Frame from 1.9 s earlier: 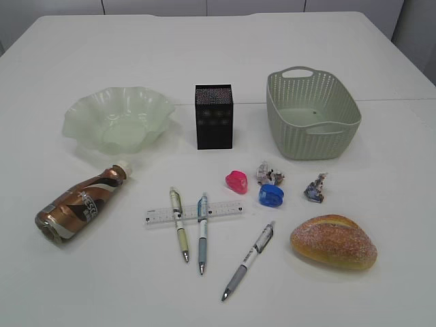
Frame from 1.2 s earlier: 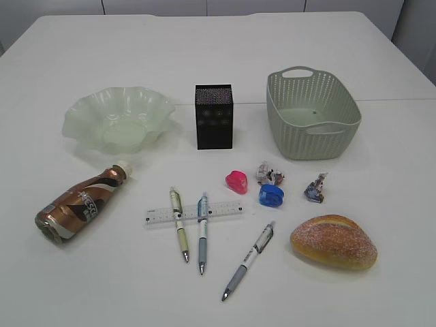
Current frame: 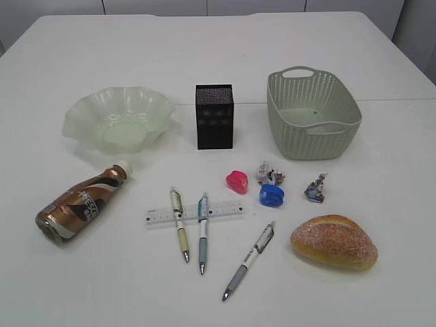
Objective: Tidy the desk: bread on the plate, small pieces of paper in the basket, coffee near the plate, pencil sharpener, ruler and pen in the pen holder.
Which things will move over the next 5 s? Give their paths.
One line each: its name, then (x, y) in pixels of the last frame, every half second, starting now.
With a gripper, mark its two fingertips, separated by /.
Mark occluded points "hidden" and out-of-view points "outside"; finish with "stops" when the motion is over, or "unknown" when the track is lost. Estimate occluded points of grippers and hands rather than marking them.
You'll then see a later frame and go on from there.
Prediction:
robot's right gripper: outside outside outside (415, 99)/outside (371, 135)/(381, 111) (381, 190)/(382, 162) (376, 198)/(382, 166) (381, 217)/(379, 181) (364, 245)/(359, 210) (356, 246)/(353, 213) (344, 232)/(346, 199)

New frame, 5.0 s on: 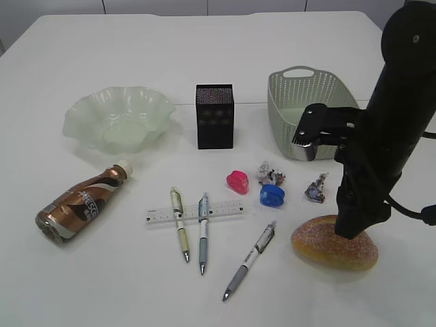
sugared bread roll: (334, 242) (334, 242) (334, 242) (333, 241) (332, 240) (331, 240) (338, 243) (309, 204) (290, 147) (270, 122) (250, 98)
robot's right gripper: (344, 232)/(346, 199) (348, 242)/(351, 209) (352, 253)/(356, 219) (347, 254)/(351, 220) (345, 264)/(348, 232) (345, 255)/(347, 240) (350, 257)/(354, 245) (322, 226)/(329, 217) (298, 149)/(304, 142) (248, 68)/(251, 65) (251, 124)/(253, 120)

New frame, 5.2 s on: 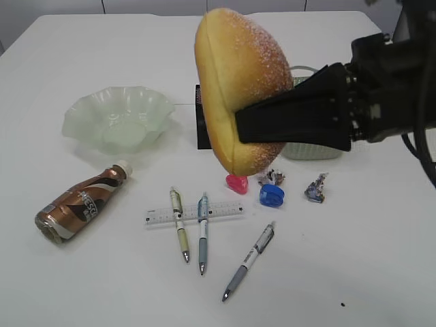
sugared bread roll: (243, 90) (238, 100) (235, 99) (235, 95) (235, 95) (235, 95) (236, 96) (237, 97) (239, 97) (238, 94) (237, 93)
robot's left gripper: outside (31, 84)/(47, 53) (95, 6)/outside (113, 54)/(119, 25) (161, 52)/(166, 11) (203, 56)/(211, 14) (219, 63)/(229, 23) (243, 77)/(254, 38) (249, 66)/(255, 45) (250, 62)/(255, 44) (250, 59)/(255, 41)
robot's right gripper: (246, 126)/(249, 123) (239, 129)/(242, 127) (235, 128)/(238, 128) (233, 122)/(237, 122) (233, 122)/(237, 122) (233, 121)/(237, 122) (233, 121)/(237, 122) (234, 123)/(238, 124) (234, 122)/(238, 123) (233, 117)/(237, 119) (230, 111)/(240, 121)

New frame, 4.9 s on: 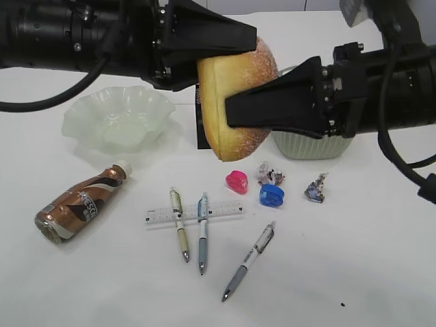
sugared bread roll: (237, 93) (238, 93) (239, 93) (239, 94) (239, 96) (240, 96) (239, 95) (239, 100) (238, 106) (238, 109) (236, 110)
robot's left gripper: (250, 60)/(255, 41) (250, 59)/(255, 41) (250, 59)/(255, 41) (250, 60)/(255, 41) (250, 63)/(255, 45) (250, 63)/(255, 44) (250, 63)/(255, 44) (250, 67)/(255, 48) (248, 75)/(254, 57) (251, 69)/(256, 51) (250, 77)/(255, 59)
robot's right gripper: (232, 114)/(239, 119) (229, 107)/(240, 119) (228, 101)/(240, 120) (229, 102)/(240, 120) (231, 104)/(242, 123) (232, 102)/(243, 121) (230, 97)/(244, 121) (230, 97)/(244, 122) (234, 117)/(246, 135) (258, 102)/(268, 123) (272, 92)/(281, 112)

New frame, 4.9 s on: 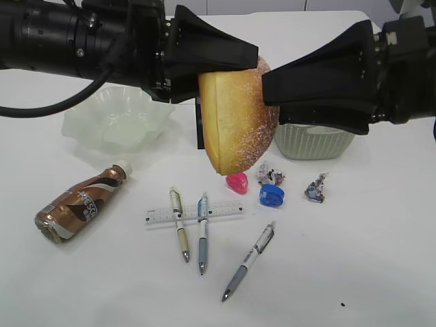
sugared bread roll: (238, 110) (230, 110) (221, 111) (203, 111) (180, 112) (157, 112) (113, 111) (72, 86) (96, 81) (108, 91) (108, 100)
robot's left gripper: (250, 77)/(255, 59) (250, 77)/(255, 60) (242, 83)/(248, 67) (210, 79)/(214, 64) (188, 94)/(193, 83) (178, 95)/(184, 88) (123, 93)/(135, 93) (66, 62)/(83, 62) (98, 49)/(113, 49) (115, 73)/(129, 73) (104, 76)/(122, 76)
robot's right gripper: (272, 92)/(281, 112) (271, 89)/(282, 113) (278, 111)/(289, 125) (332, 121)/(344, 129) (367, 129)/(394, 127) outside outside outside stops

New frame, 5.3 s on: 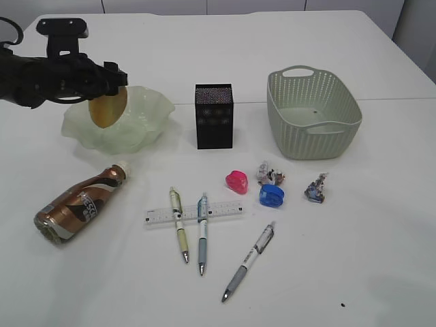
sugared bread roll: (108, 102) (114, 109) (129, 110) (125, 109) stops
robot's left gripper: (100, 77)/(125, 77) (94, 81)/(123, 81) (76, 78)/(108, 78) (52, 72)/(87, 73) (34, 47)/(67, 48) outside outside outside/(7, 105) outside/(6, 108) outside/(1, 102) outside
robot's right gripper: outside outside outside outside outside outside outside outside (398, 183)/outside (338, 170)/(372, 179) (321, 184)/(352, 190)

